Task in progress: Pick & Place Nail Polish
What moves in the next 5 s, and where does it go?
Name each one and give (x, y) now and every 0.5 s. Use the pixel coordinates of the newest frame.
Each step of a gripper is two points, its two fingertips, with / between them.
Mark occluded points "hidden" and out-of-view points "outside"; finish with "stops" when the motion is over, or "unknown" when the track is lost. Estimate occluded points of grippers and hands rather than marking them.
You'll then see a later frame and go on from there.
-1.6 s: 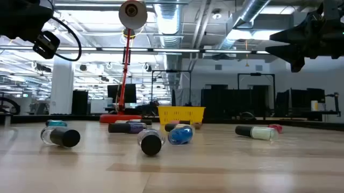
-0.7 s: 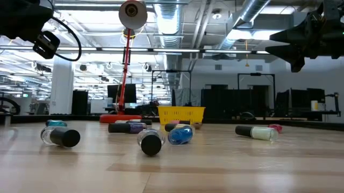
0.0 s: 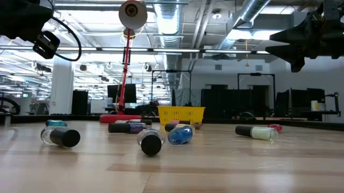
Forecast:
red nail polish bottle: (275, 129) (275, 129) (275, 129) (275, 129) (275, 129) (275, 129) (275, 129) (275, 129) (275, 129) (274, 129) (260, 119)
robot's right gripper: (270, 39)/(266, 49) (270, 39)/(266, 49) (269, 33)/(266, 48) (272, 4)/(269, 20) (263, 20)/(265, 28) (257, 64)/(252, 65) (261, 99)/(250, 97) (290, 115)/(269, 114) (291, 135)/(269, 133) (283, 136)/(273, 135) (269, 130)/(265, 129)

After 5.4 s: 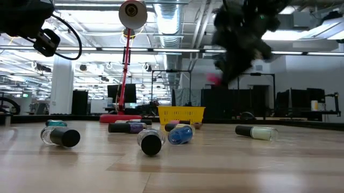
red nail polish bottle: (217, 81) (179, 60) (175, 87) (182, 98) (184, 105) hidden hidden hidden hidden hidden hidden
robot's right gripper: (219, 85)/(217, 85) (175, 61)/(176, 62) (182, 99)/(183, 99) (187, 103)/(187, 103) (189, 109)/(189, 110) (188, 118)/(188, 118) (187, 117)/(187, 117) (187, 116)/(187, 117) (177, 66)/(177, 69) (209, 35)/(210, 40) (219, 91)/(224, 97)

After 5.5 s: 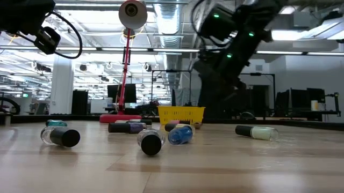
robot's right gripper: (199, 107)/(209, 108) (183, 106)/(199, 108) (182, 107)/(201, 110) (187, 120)/(206, 125) (193, 133)/(212, 135) (187, 118)/(201, 119) (188, 97)/(191, 100) (205, 112)/(195, 109) (204, 114)/(218, 116) (198, 114)/(216, 118) (191, 132)/(210, 133)

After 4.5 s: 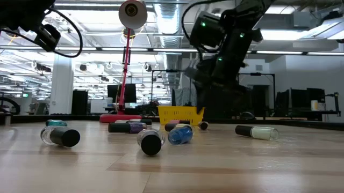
beige-brown nail polish bottle: (203, 125) (200, 125) (198, 125) (197, 125) (182, 107) (169, 10) hidden (165, 73) (172, 85) (181, 100) hidden
robot's right gripper: (198, 114)/(216, 118) (191, 132)/(210, 133) (198, 135)/(208, 134) (199, 132)/(202, 132) (184, 109)/(186, 110) (174, 9)/(174, 13) outside (167, 62)/(168, 65) (181, 86)/(182, 87) (183, 103)/(184, 103) (186, 109)/(187, 108)

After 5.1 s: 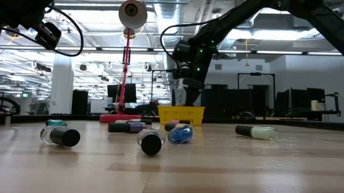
robot's right gripper: (187, 109)/(187, 109) (192, 118)/(192, 118) (191, 118)/(192, 118) (180, 61)/(182, 64) (213, 43)/(214, 48) (210, 88)/(211, 92) (188, 112)/(192, 112) (183, 120)/(188, 118) (183, 122)/(189, 121) (183, 129)/(188, 127) (182, 127)/(183, 127)

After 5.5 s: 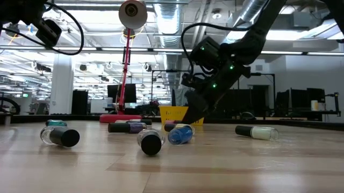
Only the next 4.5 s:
light pink nail polish bottle: (175, 123) (168, 98) (179, 85) (181, 94) (177, 102) (174, 102) hidden hidden hidden hidden
robot's right gripper: (181, 128)/(183, 128) (175, 104)/(177, 104) (185, 83)/(186, 84) (191, 98)/(192, 99) (184, 104)/(185, 104) (183, 106)/(184, 106) (185, 110)/(186, 110) (188, 118)/(189, 118) (182, 106)/(184, 106) (157, 72)/(159, 74)

